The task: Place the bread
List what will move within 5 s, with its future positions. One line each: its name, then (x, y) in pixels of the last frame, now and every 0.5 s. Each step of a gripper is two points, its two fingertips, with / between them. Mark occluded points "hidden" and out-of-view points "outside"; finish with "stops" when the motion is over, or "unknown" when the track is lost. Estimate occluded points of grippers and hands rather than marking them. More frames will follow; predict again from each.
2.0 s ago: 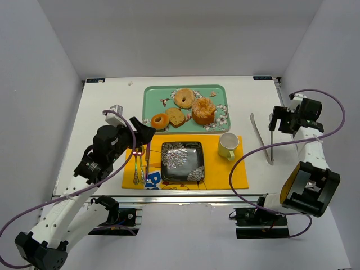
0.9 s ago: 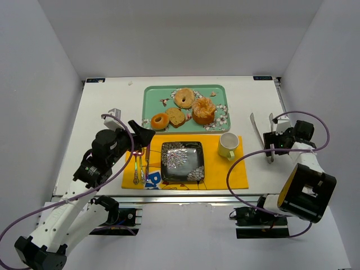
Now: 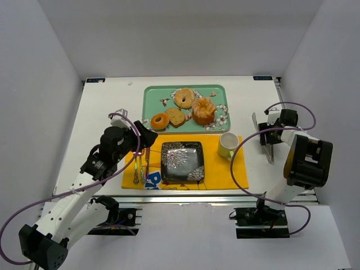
metal tongs: (265, 138) (266, 131) (253, 105) (220, 94) (206, 87) (203, 89) (203, 90) (204, 94) stops
robot's right gripper: (262, 142)/(274, 140) (265, 143)/(266, 143) (253, 104)/(256, 103) (215, 98)/(219, 95) (205, 91)/(211, 88) (203, 94)/(209, 91) (204, 96)/(210, 91) (204, 100)/(211, 95) stops

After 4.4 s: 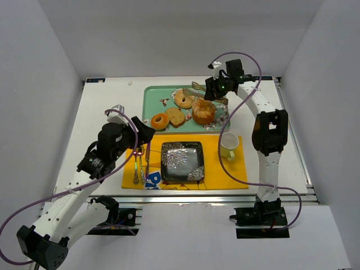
metal tongs: (205, 95) (205, 96) (205, 96) (205, 97) (205, 96) (206, 94) (202, 99) (201, 141) (205, 152) (203, 142) (209, 130)
pale bagel: (184, 98) (184, 98) (184, 98) (184, 98) (184, 97) (184, 94) (175, 100) (173, 149) (179, 160) (178, 154) (178, 154)
robot's left gripper: (140, 134)/(154, 129) (140, 134)/(154, 129) (140, 134)/(154, 129) (140, 134)/(154, 129) (140, 134)/(154, 129) (140, 132)/(154, 128) (139, 132)/(153, 128) (134, 131)/(147, 126) stops
robot's right gripper: (205, 99)/(212, 95) (205, 99)/(212, 96) (205, 101)/(212, 98) (204, 101)/(210, 99) (205, 99)/(209, 99) (206, 98)/(208, 98) (205, 87)/(207, 86) (202, 145)/(203, 143) (207, 156)/(209, 151) (204, 148)/(207, 141) (209, 132)/(211, 131)

